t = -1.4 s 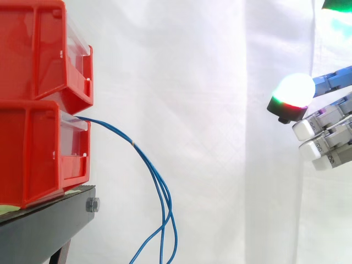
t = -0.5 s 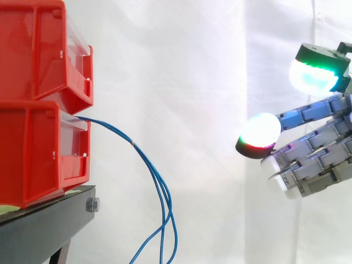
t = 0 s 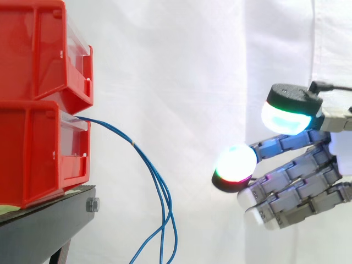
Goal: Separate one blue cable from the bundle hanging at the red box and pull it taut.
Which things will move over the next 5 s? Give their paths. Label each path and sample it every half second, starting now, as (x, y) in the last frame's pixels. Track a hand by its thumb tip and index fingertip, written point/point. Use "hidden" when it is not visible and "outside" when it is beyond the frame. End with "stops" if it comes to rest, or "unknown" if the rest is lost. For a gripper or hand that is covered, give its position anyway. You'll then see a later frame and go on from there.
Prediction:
blue cable with yellow band: (156, 173) (156, 173) (156, 173) (156, 173) (156, 173) (156, 173) (156, 173) (157, 172) (161, 171) (165, 168) (170, 166)
plain blue cable: (157, 177) (157, 177) (157, 177) (157, 177) (157, 177) (157, 177) (157, 177) (158, 177) (161, 175) (166, 173) (171, 170)
plain blue cable: (152, 172) (152, 172) (152, 172) (152, 172) (152, 172) (152, 172) (152, 172) (153, 172) (158, 170) (163, 168) (168, 166)
five-fingered robot hand: (274, 124)/(233, 156) (244, 141)/(198, 174) (213, 157)/(164, 192) (182, 173)/(130, 210) (182, 166)/(132, 199) (181, 158)/(133, 188) (177, 157)/(132, 182) (175, 155)/(132, 177) (173, 154)/(136, 172) (170, 154)/(140, 168) (168, 153)/(145, 163)

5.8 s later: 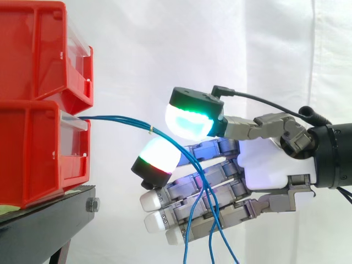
blue cable with yellow band: (186, 152) (188, 149) (187, 149) (186, 152) (186, 152) (188, 150) (190, 148) (192, 148) (194, 148) stops
plain blue cable: (185, 152) (186, 150) (186, 150) (186, 153) (186, 155) (188, 153) (190, 151) (192, 151) stops
plain blue cable: (183, 150) (185, 148) (184, 148) (183, 150) (183, 151) (185, 149) (187, 148) (189, 148) stops
five-fingered robot hand: (179, 130)/(160, 148) (175, 132)/(160, 144) (176, 129)/(160, 144) (178, 136)/(159, 145) (178, 141)/(161, 145) (178, 137)/(164, 144) (178, 134)/(166, 144) (179, 133)/(169, 145) (179, 132)/(172, 146) (180, 135)/(174, 148) (182, 137)/(174, 149)

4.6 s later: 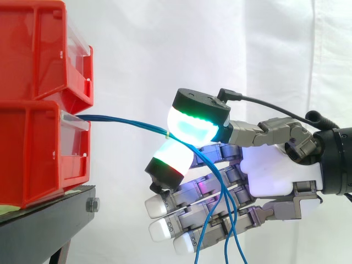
five-fingered robot hand: (180, 136)/(174, 148) (182, 137)/(174, 149) (184, 130)/(175, 150) (183, 134)/(176, 150) (182, 138)/(176, 151) (186, 146)/(175, 151) (188, 148)/(176, 151) (185, 140)/(178, 151) (185, 143)/(178, 152) stops

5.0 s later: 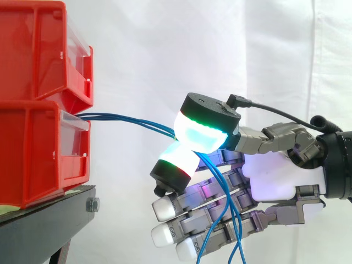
blue cable with yellow band: (196, 151) (198, 151) (200, 152) (200, 150) (199, 151) (195, 153) (192, 154) (189, 155) (187, 155) (186, 152) (186, 148)
plain blue cable: (197, 153) (199, 153) (201, 153) (200, 152) (200, 154) (196, 156) (193, 158) (190, 159) (187, 160) (184, 159) (174, 161)
plain blue cable: (194, 152) (196, 152) (198, 152) (198, 151) (196, 152) (192, 154) (189, 155) (185, 156) (181, 158) (174, 161) (171, 162)
five-fingered robot hand: (187, 142)/(179, 151) (186, 141)/(181, 152) (185, 139)/(183, 152) (182, 135)/(180, 150) (181, 136)/(179, 152) (186, 143)/(180, 154) (186, 146)/(178, 155) (186, 149)/(177, 157) (186, 151)/(175, 158) (186, 151)/(176, 158) (184, 145)/(176, 157)

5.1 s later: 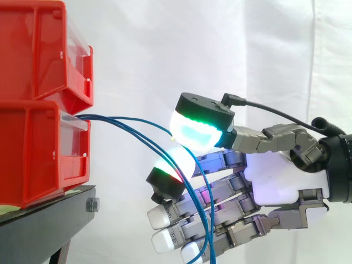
blue cable with yellow band: (186, 148) (186, 151) (190, 149) (192, 149) (199, 154) (207, 151) (207, 149) (208, 147) stops
plain blue cable: (173, 162) (173, 162) (176, 160) (178, 160) (179, 159) (145, 173) (148, 173) (151, 172) stops
plain blue cable: (170, 162) (170, 164) (174, 163) (175, 163) (192, 156) (192, 162) stops
five-fingered robot hand: (183, 142)/(175, 157) (182, 145)/(175, 157) (182, 142)/(176, 152) (182, 141)/(177, 151) (190, 146)/(187, 157) (206, 148)/(203, 159) (206, 146)/(203, 157) (206, 144)/(203, 155) stops

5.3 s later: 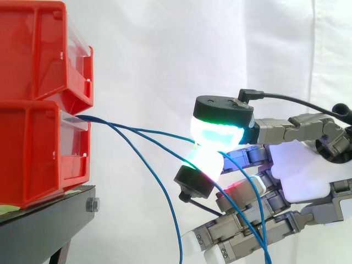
blue cable with yellow band: (209, 147) (209, 146) (208, 145) (206, 146) (212, 150) (220, 152) (226, 151) (229, 144) (230, 130) (229, 133) (229, 133)
plain blue cable: (152, 171) (151, 171) (151, 172) (150, 172) (150, 172) (147, 172) (144, 174) (149, 174) stops
plain blue cable: (191, 164) (191, 164) (191, 163) (184, 168) (198, 167) (185, 169) (146, 173) (153, 172) stops
five-fingered robot hand: (206, 143)/(203, 155) (206, 142)/(203, 154) (205, 142)/(203, 153) (206, 143)/(203, 154) (206, 145)/(204, 156) (206, 144)/(203, 155) (212, 142)/(210, 154) (228, 140)/(228, 152) (223, 125)/(222, 136) stops

